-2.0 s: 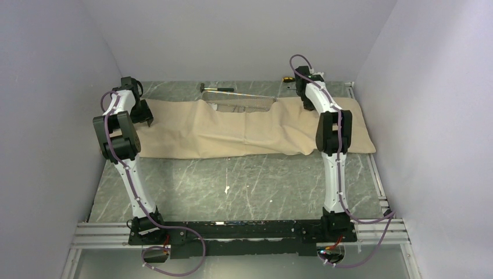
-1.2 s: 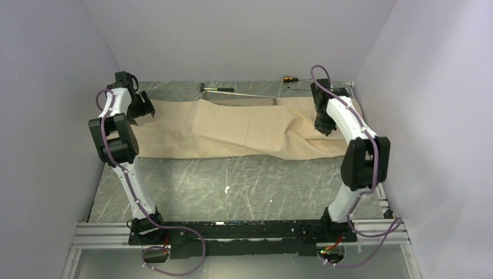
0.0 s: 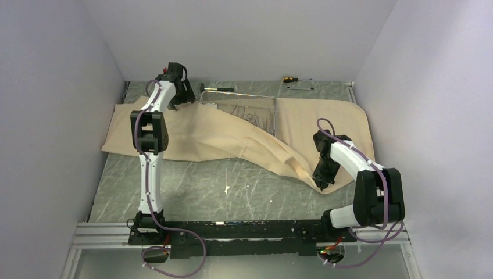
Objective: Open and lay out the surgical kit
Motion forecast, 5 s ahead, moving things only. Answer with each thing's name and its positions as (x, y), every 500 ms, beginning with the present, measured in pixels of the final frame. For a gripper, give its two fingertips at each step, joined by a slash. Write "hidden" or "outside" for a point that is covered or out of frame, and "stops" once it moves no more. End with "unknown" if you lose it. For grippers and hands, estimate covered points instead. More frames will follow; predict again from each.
beige wrapping cloth: (246, 136) (246, 137) (246, 138) (246, 143) (244, 148) (238, 158) stops
robot's left gripper: (176, 109)/(192, 103) (180, 110)/(180, 110) (164, 118)/(164, 118) (133, 163)/(133, 163) (127, 181)/(127, 181) (110, 194)/(121, 172) (127, 169)/(141, 150) (135, 174)/(147, 159) (132, 176)/(143, 161) (128, 176)/(139, 161) (129, 175)/(139, 160)
robot's right gripper: (321, 190)/(321, 190) (321, 190)/(321, 190) (324, 188)/(324, 188) (333, 192)/(333, 192) (337, 198)/(337, 198) (344, 190)/(352, 200) (346, 164)/(357, 173) (326, 164)/(337, 165) (327, 170)/(334, 170) (326, 171)/(333, 170) (342, 172)/(342, 172)

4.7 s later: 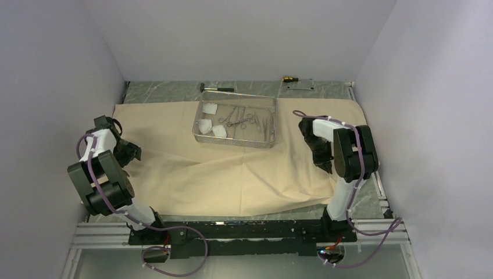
robot's left gripper: (128, 175)/(139, 160) (128, 175)/(138, 160) (121, 176)/(131, 161) (121, 171)/(132, 155) (127, 136)/(142, 122) (141, 110)/(156, 101) (139, 115)/(154, 109) (144, 114)/(153, 111) (150, 113)/(150, 113) stops
robot's right gripper: (332, 173)/(332, 173) (372, 177)/(372, 177) (387, 180)/(388, 180) (373, 164)/(387, 171) (336, 107)/(352, 113) (328, 108)/(343, 112) (325, 107)/(340, 110) (321, 111)/(336, 115) (321, 111)/(334, 114) (321, 110)/(335, 114) (327, 110)/(327, 110)

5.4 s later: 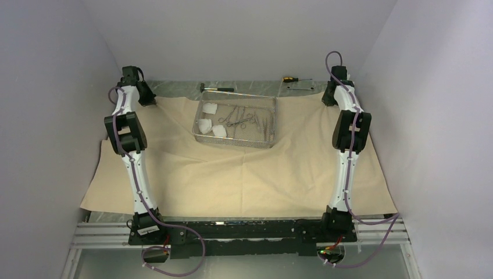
robot's left gripper: (156, 103)/(156, 103) (154, 100)/(154, 100) (152, 98)/(153, 97) (132, 109)/(144, 99) (128, 149)/(141, 138) (131, 179)/(140, 168) (132, 194)/(138, 184) (126, 202)/(130, 193) (114, 193)/(118, 182) (122, 164)/(133, 150) (136, 161)/(149, 149)
robot's right gripper: (328, 105)/(328, 105) (327, 101)/(327, 101) (327, 97)/(329, 99) (338, 98)/(349, 104) (335, 157)/(345, 164) (330, 178)/(335, 183) (334, 187)/(338, 192) (342, 197)/(345, 202) (351, 178)/(355, 184) (318, 148)/(328, 156) (310, 157)/(321, 164)

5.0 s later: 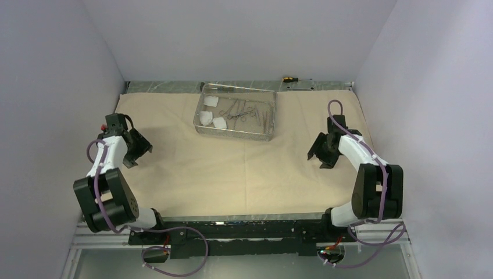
robot's left gripper: (137, 163)/(149, 152) (138, 183)/(149, 171) (132, 190)/(140, 177) (128, 178)/(138, 164) (157, 192)/(163, 184) (152, 195)/(157, 187) (146, 188)/(152, 179) (135, 164)/(143, 154) (134, 160)/(143, 150) (134, 151)/(145, 140) (143, 121)/(158, 111)
robot's right gripper: (310, 159)/(321, 166) (314, 174)/(321, 179) (320, 179)/(327, 185) (315, 171)/(325, 177) (293, 191)/(300, 193) (293, 200)/(300, 202) (292, 198)/(300, 200) (330, 158)/(337, 161) (353, 170)/(361, 173) (355, 154)/(363, 158) (324, 106)/(337, 112)

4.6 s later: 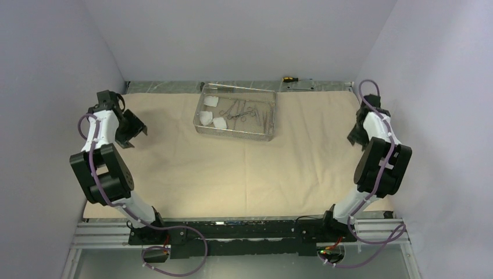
robot's left gripper: (134, 146)/(146, 135) (145, 116)/(160, 108) (146, 108)/(161, 103) (137, 104)/(154, 102) (134, 106)/(151, 103) (127, 110)/(146, 105) (131, 113)/(141, 109) (134, 136)/(143, 133) (113, 143)/(123, 140) (118, 125)/(136, 120) (134, 105)/(149, 102)
robot's right gripper: (354, 145)/(362, 150) (321, 107)/(334, 112) (313, 104)/(328, 106) (316, 102)/(331, 102) (328, 104)/(343, 102) (334, 105)/(349, 104) (332, 105)/(347, 105) (332, 108)/(347, 108) (335, 109)/(350, 108) (336, 102)/(352, 101) (316, 79)/(333, 80)

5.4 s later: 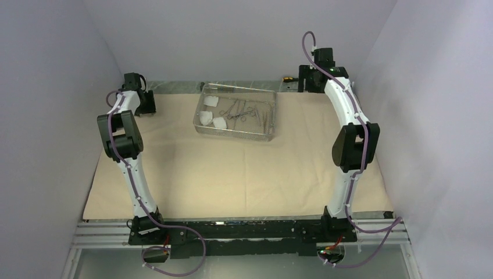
robot's left gripper: (140, 116)/(153, 114) (132, 109)/(144, 110) (125, 106)/(140, 108) (132, 83)/(153, 83) (142, 85)/(161, 80) (171, 112)/(187, 105) (188, 120)/(202, 115) (189, 120)/(202, 116) (191, 120)/(201, 117) (191, 121)/(201, 117) (179, 105)/(196, 101)
robot's right gripper: (300, 91)/(316, 92) (295, 90)/(311, 90) (299, 87)/(315, 88) (299, 80)/(316, 83) (290, 97)/(307, 103) (269, 125)/(279, 128) (271, 129)/(277, 130) (274, 128)/(274, 128) (275, 121)/(275, 121) (271, 120)/(277, 120) (266, 102)/(275, 102)

